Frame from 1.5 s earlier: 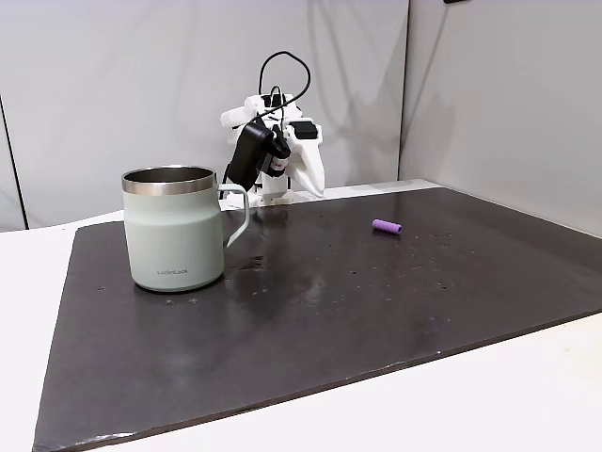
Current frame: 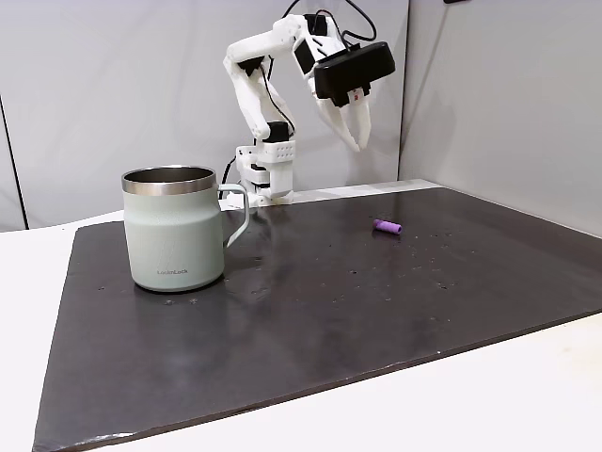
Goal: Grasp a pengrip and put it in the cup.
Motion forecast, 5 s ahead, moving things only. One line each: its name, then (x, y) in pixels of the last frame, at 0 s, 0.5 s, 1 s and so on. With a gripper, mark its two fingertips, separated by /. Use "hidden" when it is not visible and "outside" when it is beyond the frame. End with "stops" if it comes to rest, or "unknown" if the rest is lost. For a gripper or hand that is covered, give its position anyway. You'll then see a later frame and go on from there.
purple pen grip: (387, 226) (387, 226) (387, 226) (387, 226) (387, 228) (371, 222) (316, 150) (210, 104) (178, 99) (167, 115) hidden
white robot gripper: (357, 151)/(363, 148) (361, 186)/(385, 181) (364, 213)/(392, 209) (373, 231)/(400, 226) (380, 233)/(392, 227) (365, 228)/(375, 222) (310, 153)/(325, 148) (204, 104)/(214, 103) (170, 103)/(182, 98) (160, 119)/(182, 115) (161, 121)/(197, 116)

